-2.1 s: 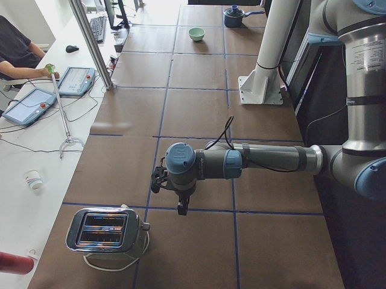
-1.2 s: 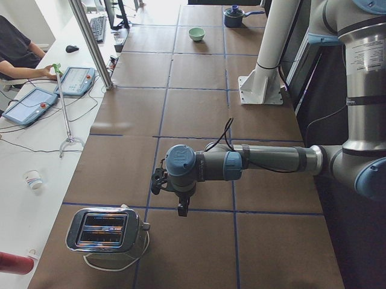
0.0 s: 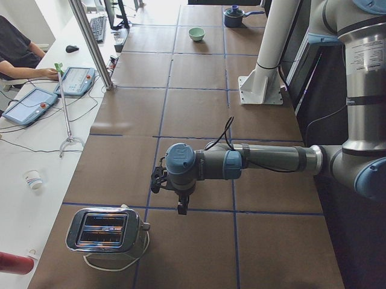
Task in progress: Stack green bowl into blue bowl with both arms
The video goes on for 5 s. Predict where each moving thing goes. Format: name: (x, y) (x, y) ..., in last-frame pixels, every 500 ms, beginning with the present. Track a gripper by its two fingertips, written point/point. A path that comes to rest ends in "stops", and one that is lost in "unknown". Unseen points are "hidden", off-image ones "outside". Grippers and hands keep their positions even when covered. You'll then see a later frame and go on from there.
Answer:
blue bowl: hidden hidden (181, 159) (182, 157) (183, 155) (182, 144) (176, 111) (181, 91) (191, 84) stops
robot's left gripper: (184, 206)/(187, 185) (179, 184)/(180, 165) (185, 175)/(184, 158) (184, 180)/(182, 164) (186, 174)/(185, 166) (189, 159)/(189, 158) (178, 124)/(178, 123) (187, 93)/(186, 92) (194, 90)/(194, 89) (194, 93)/(191, 85) (186, 92)/(182, 80)

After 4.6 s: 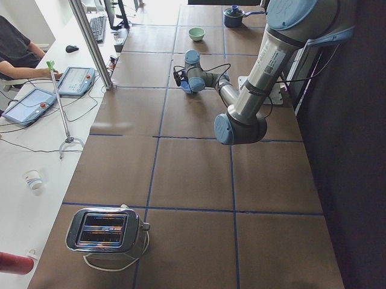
green bowl: (197, 34) (197, 34) (197, 34) (197, 34) (197, 34) (195, 34) (191, 31) (187, 36) (185, 56) (188, 69) (192, 75)
robot's left gripper: (193, 93)/(190, 84) (186, 93)/(181, 81) (185, 95)/(182, 82) (186, 101)/(184, 88) (186, 103)/(184, 89) (186, 104)/(185, 91) (185, 110)/(183, 96) (184, 113)/(182, 100) (182, 117)/(181, 103) (181, 120)/(180, 106) (181, 120)/(180, 107)
robot's right gripper: outside (196, 3)/outside (199, 14)/(199, 11) (197, 27)/(199, 23) (197, 31)/(199, 27) (198, 32)/(199, 30) (196, 28)/(196, 28) (184, 29)/(184, 29) (178, 49)/(178, 49) (189, 68)/(189, 68) (192, 71)/(192, 71)

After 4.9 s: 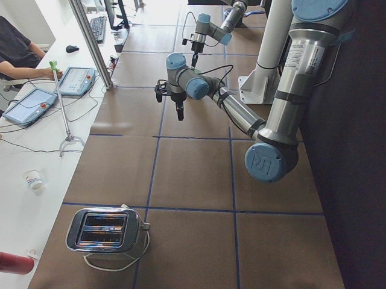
green bowl: (192, 75) hidden hidden hidden hidden hidden (191, 83) stops
robot's left gripper: (181, 120)/(180, 107) (181, 121)/(180, 107) (181, 122)/(179, 109) (176, 127)/(174, 114) (169, 137)/(168, 124) (164, 152)/(165, 138) (173, 187)/(179, 170) (181, 215)/(183, 194) (178, 217)/(179, 195) (174, 217)/(176, 195) (174, 217)/(176, 195)
robot's right gripper: (192, 71)/(192, 71) (191, 71)/(191, 70) (187, 67)/(188, 65) (177, 48)/(178, 45) (179, 26)/(178, 21) (189, 12)/(186, 7) (191, 10)/(189, 6) (193, 9)/(191, 5) (195, 6)/(194, 2) (196, 3)/outside (198, 3)/outside

